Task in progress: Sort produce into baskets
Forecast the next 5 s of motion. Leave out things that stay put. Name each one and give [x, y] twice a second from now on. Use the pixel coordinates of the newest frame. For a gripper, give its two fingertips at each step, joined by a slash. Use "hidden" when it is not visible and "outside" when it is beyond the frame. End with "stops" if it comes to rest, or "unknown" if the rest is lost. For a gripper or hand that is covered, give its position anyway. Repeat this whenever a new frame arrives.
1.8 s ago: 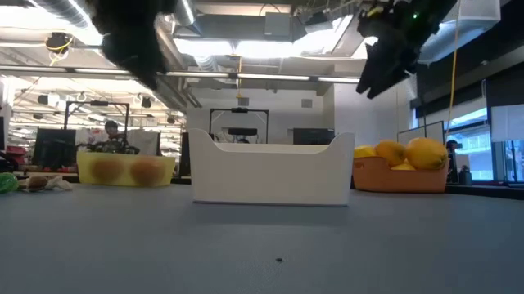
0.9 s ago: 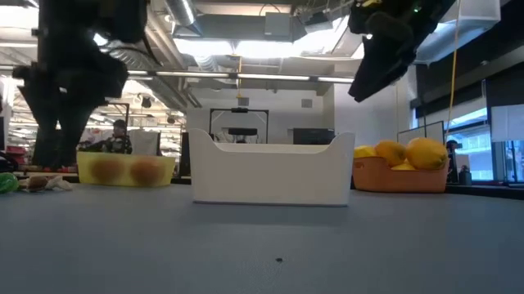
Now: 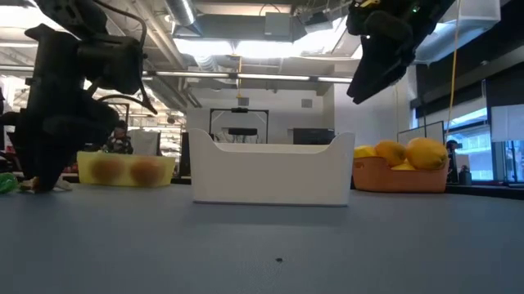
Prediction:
brown food scrap: [34, 185] [57, 174] [170, 115] [222, 134] hidden hidden hidden hidden hidden hidden hidden
crumpled white paper: [57, 184] [57, 184] [57, 184] [57, 184] [57, 184] [57, 184] [57, 184] [60, 185] [65, 183] [117, 148] [202, 96]
robot's left gripper: [33, 185]/[45, 190] [54, 182]/[59, 183] [185, 114]/[188, 109] [233, 93]/[236, 84] [205, 104]/[210, 82] [98, 132]/[108, 129] [61, 162]/[75, 167] [50, 179]/[59, 185] [61, 182]/[63, 184] [118, 148]/[119, 147] [204, 85]/[204, 80]

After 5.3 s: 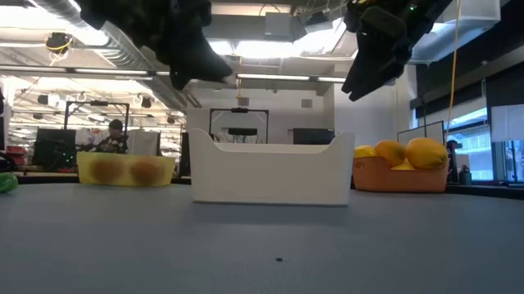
crumpled green wrapper: [6, 183] [6, 183] [6, 183] [6, 183] [6, 183] [20, 180] [39, 176] [76, 162] [179, 104] hidden hidden
robot's left gripper: [228, 77]/[228, 72] [220, 76]/[219, 55] [146, 99]/[146, 79] [91, 139]/[98, 129] [65, 165]/[72, 162] [8, 176]/[15, 182] outside [66, 170]/[65, 170] [193, 106]/[193, 103] [207, 99]/[206, 82] [50, 110]/[39, 79]

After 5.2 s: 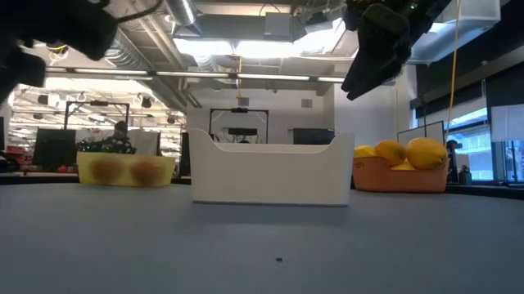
small red piece: hidden hidden hidden hidden [40, 108] [201, 69] [235, 79] hidden hidden hidden hidden
robot's left gripper: outside outside outside outside [43, 117]/[41, 112] [210, 66]/[210, 61] [243, 76]/[246, 69] [225, 48]/[224, 23] [130, 45]/[114, 7] outside outside
robot's right gripper: [343, 90]/[350, 99] [344, 91]/[349, 98] [344, 91]/[350, 99] [345, 92]/[350, 99] [345, 92]/[350, 99] [347, 91]/[351, 100] [345, 90]/[349, 99] [345, 89]/[349, 99] [345, 89]/[350, 99] [363, 55]/[362, 82] [419, 56]/[399, 90]

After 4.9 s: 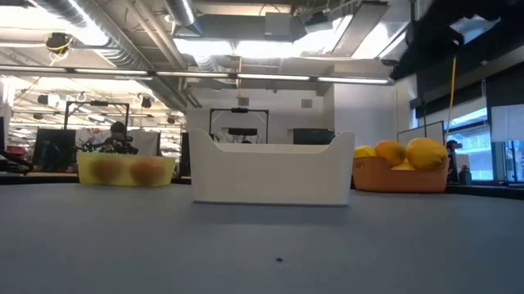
robot's left gripper: outside outside outside [56, 109]/[50, 106] [234, 68]/[235, 65] [243, 72]/[248, 65] [219, 28]/outside outside outside outside outside
robot's right gripper: [410, 41]/[392, 79] [413, 94]/[396, 119] [380, 104]/[372, 130] [363, 100]/[358, 136] [363, 100]/[358, 136] [363, 100]/[358, 136] [365, 103]/[358, 136] [365, 100]/[357, 130] stops

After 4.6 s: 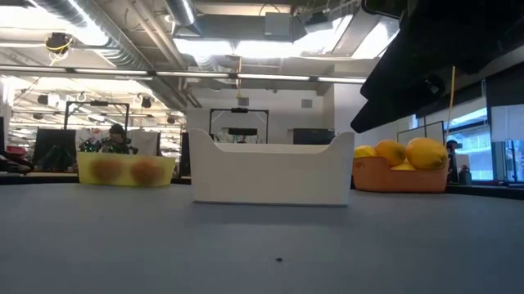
robot's left gripper: outside outside outside [161, 20]/[158, 9] [237, 68]/[238, 57] [191, 26]/outside outside [80, 22]/outside [56, 18]/outside outside outside

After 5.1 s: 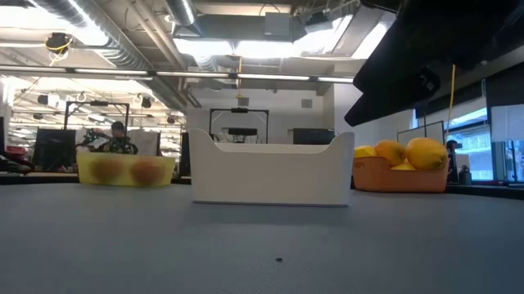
red apple: hidden hidden hidden hidden hidden hidden hidden [5, 90] [75, 100] [133, 109] [130, 121]
robot's left gripper: outside outside outside outside outside outside outside outside [112, 97]/[118, 87] [125, 105]/[139, 109] [129, 116]/[144, 124]
robot's right gripper: [356, 90]/[350, 123] [345, 89]/[341, 125] [348, 90]/[342, 125] [347, 89]/[342, 125] [346, 90]/[340, 124] [346, 91]/[340, 124] [346, 92]/[341, 124] [345, 97]/[339, 126] [345, 86]/[344, 116] [378, 72]/[383, 84] [363, 96]/[378, 89]

